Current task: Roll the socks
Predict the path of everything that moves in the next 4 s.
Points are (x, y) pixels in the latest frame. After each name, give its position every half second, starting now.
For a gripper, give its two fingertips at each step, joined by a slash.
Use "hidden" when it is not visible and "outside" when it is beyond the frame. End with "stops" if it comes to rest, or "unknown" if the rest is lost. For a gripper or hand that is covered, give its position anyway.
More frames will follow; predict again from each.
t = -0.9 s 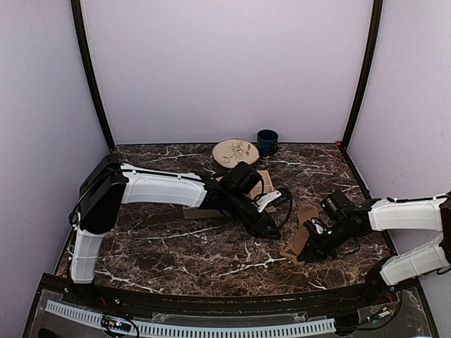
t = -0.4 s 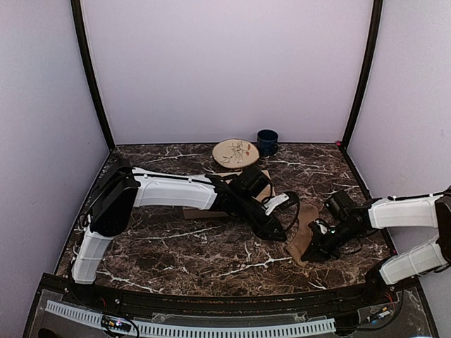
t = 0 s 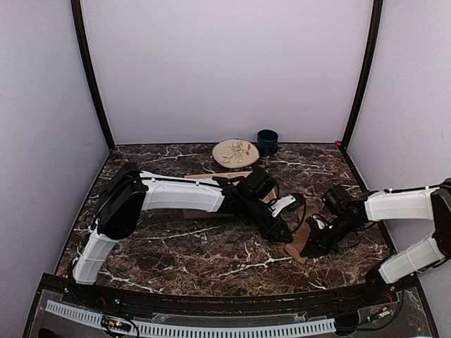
robot's left gripper: (288, 238)/(291, 242) (290, 247)/(293, 251) (288, 245)/(292, 250) (289, 247)/(294, 252) (290, 251)/(293, 254) stops
robot's right gripper: (301, 255)/(303, 255) (301, 255)/(303, 256) (301, 255)/(303, 256) (301, 256)/(303, 256) (300, 255)/(304, 256) (302, 250)/(308, 252) (307, 233)/(316, 234) (311, 235)/(321, 233) (316, 233)/(328, 231)

